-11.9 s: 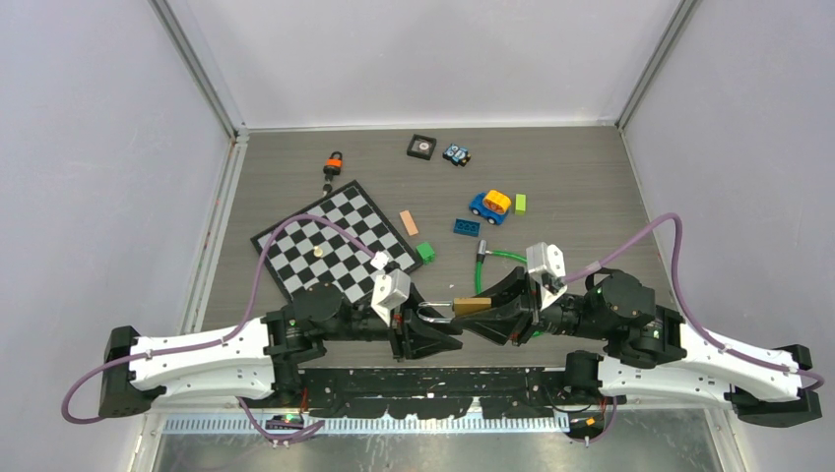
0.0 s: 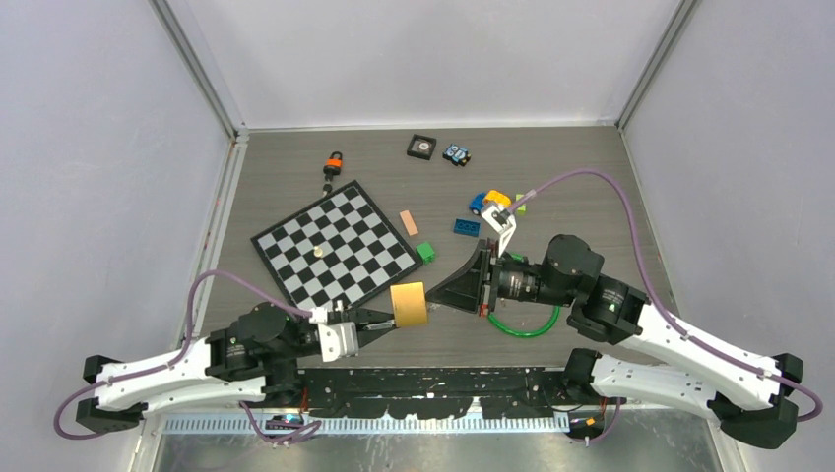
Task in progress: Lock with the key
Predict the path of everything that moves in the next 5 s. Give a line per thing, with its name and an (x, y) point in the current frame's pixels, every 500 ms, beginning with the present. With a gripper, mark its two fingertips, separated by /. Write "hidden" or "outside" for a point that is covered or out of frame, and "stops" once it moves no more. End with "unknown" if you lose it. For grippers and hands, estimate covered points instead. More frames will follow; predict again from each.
robot's left gripper: (409, 313)/(410, 316) (412, 312)/(413, 316) (411, 310)/(412, 314) (411, 309)/(413, 314) (412, 309)/(414, 314) (415, 310)/(417, 316) (420, 317)/(421, 323) (418, 322)/(420, 328) (420, 320)/(421, 325) (422, 318)/(424, 324) (430, 316)/(431, 322)
robot's right gripper: (427, 297)/(427, 297) (428, 300)/(428, 299) (428, 307)/(428, 307) (429, 309)/(429, 309) (430, 313)/(430, 313) (434, 316)/(434, 316) (445, 327)/(445, 327) (447, 328)/(447, 328) (448, 327)/(448, 327) (450, 322)/(450, 321) (455, 319)/(455, 319)

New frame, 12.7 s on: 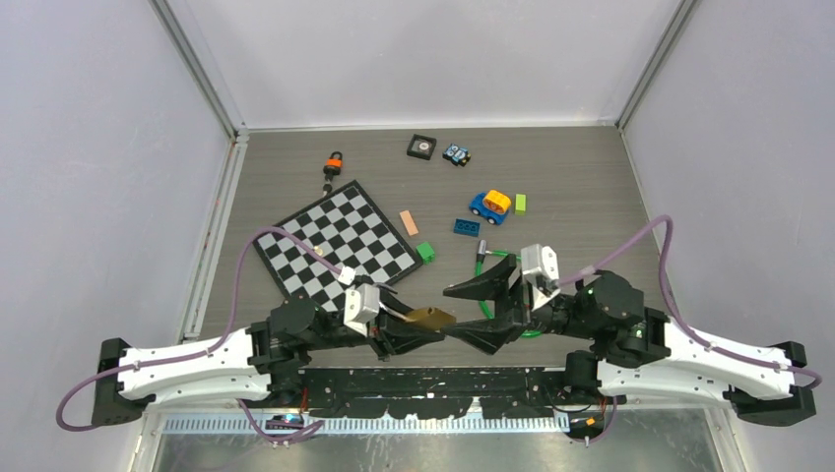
brass padlock: (419, 312) (418, 311) (416, 310) (417, 309) (432, 307) (443, 307) (443, 318) (444, 325) (449, 328) (453, 330) (459, 332)
robot's left gripper: (443, 324)/(444, 331) (444, 324)/(444, 332) (442, 321)/(442, 329) (441, 308)/(444, 341) (429, 296)/(434, 338) (419, 294)/(425, 328) (420, 299)/(425, 320) (424, 311)/(425, 315) (431, 322)/(431, 326) (444, 322)/(444, 326) (452, 319)/(453, 323)
robot's right gripper: (439, 326)/(442, 292) (428, 330)/(430, 304) (424, 331)/(424, 313) (428, 323)/(429, 313) (450, 312)/(452, 302) (452, 325)/(453, 315) (448, 336)/(448, 326) (453, 336)/(453, 326) (456, 339)/(456, 329) (459, 341)/(460, 332) (469, 337)/(470, 327)

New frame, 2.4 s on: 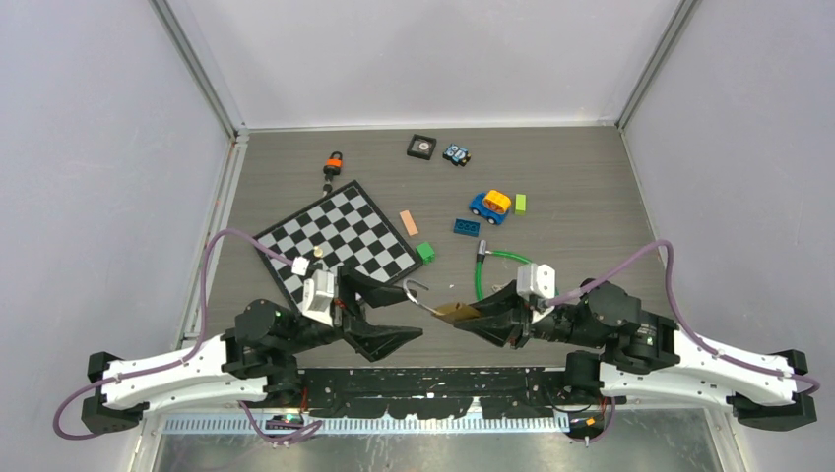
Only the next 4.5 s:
brass padlock: (444, 305) (443, 315) (443, 325) (448, 327) (452, 330) (458, 331) (467, 334) (476, 339) (482, 346) (487, 352)
robot's left gripper: (419, 294)/(424, 328) (420, 297)/(425, 324) (423, 309)/(424, 313) (429, 321)/(430, 325) (441, 322)/(441, 326) (451, 319)/(452, 323) (458, 321)/(459, 325) (469, 334)/(470, 338) (474, 349)/(474, 352) (471, 355)/(472, 358)
robot's right gripper: (454, 320)/(456, 310) (447, 335)/(448, 325) (452, 336)/(453, 326) (455, 338)/(456, 329) (459, 341)/(459, 331) (467, 338)/(468, 328) (474, 338)/(475, 329) (485, 347)/(487, 338) (502, 355)/(503, 346) (499, 357)/(500, 348)

